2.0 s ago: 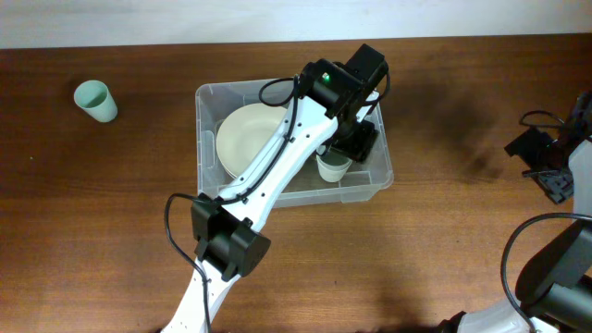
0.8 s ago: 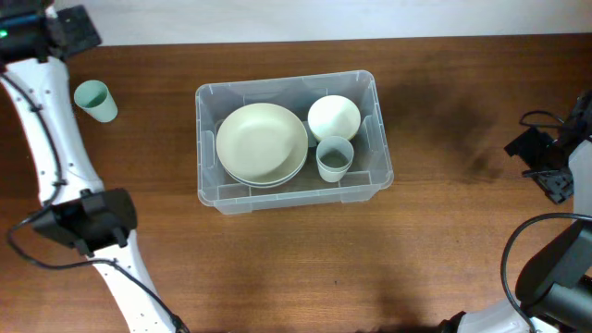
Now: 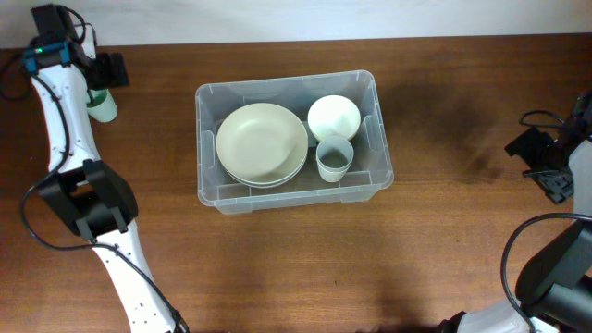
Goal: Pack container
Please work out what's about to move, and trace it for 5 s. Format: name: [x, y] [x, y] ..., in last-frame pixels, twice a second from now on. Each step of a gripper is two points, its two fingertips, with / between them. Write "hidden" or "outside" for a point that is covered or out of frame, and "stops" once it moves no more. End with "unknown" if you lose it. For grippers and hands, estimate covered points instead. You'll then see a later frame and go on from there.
mint green cup: [95, 101] [95, 101] [95, 101] [95, 101] [97, 100] [90, 86] hidden hidden hidden [332, 146] [334, 152]
robot's left gripper: [81, 85]/[125, 76] [98, 91]/[140, 84] [99, 102]/[140, 95] [103, 104]/[129, 100] [110, 103]/[115, 102] [107, 81]/[107, 81] [217, 46]/[218, 46] [337, 112]/[338, 112] [340, 136]/[341, 136] [342, 147]/[343, 148] [326, 135]/[365, 158]

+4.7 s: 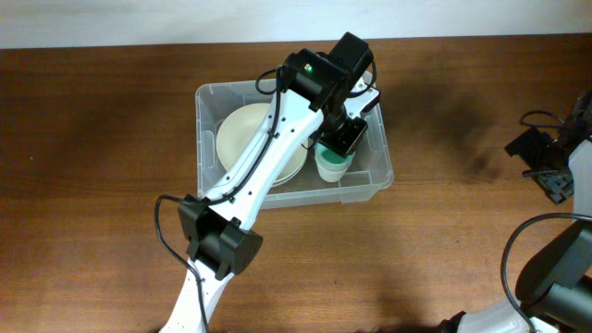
robot's left gripper: [336, 143]/[352, 152] [314, 138]/[354, 159] [250, 115]/[297, 124] [247, 111]/[293, 124] [274, 66]/[309, 98] [210, 123]/[249, 153] [174, 171]/[226, 187] [163, 196]/[216, 205] [152, 210]/[204, 212] stops

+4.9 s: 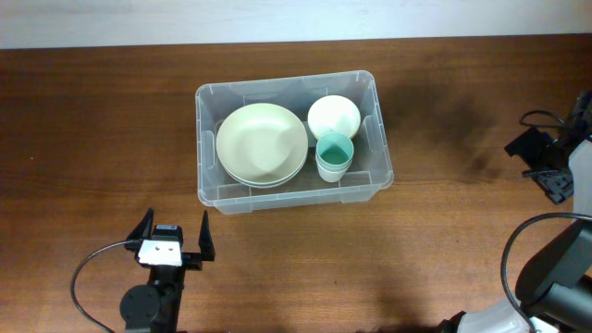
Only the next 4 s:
robot's right gripper: [515, 155]/[546, 190] [515, 155]/[546, 190] [517, 128]/[554, 163] [487, 154]/[542, 175] [445, 196]/[504, 191] [428, 195]/[484, 186] [417, 197]/[469, 188] [409, 205]/[457, 199] [409, 205]/[457, 199]

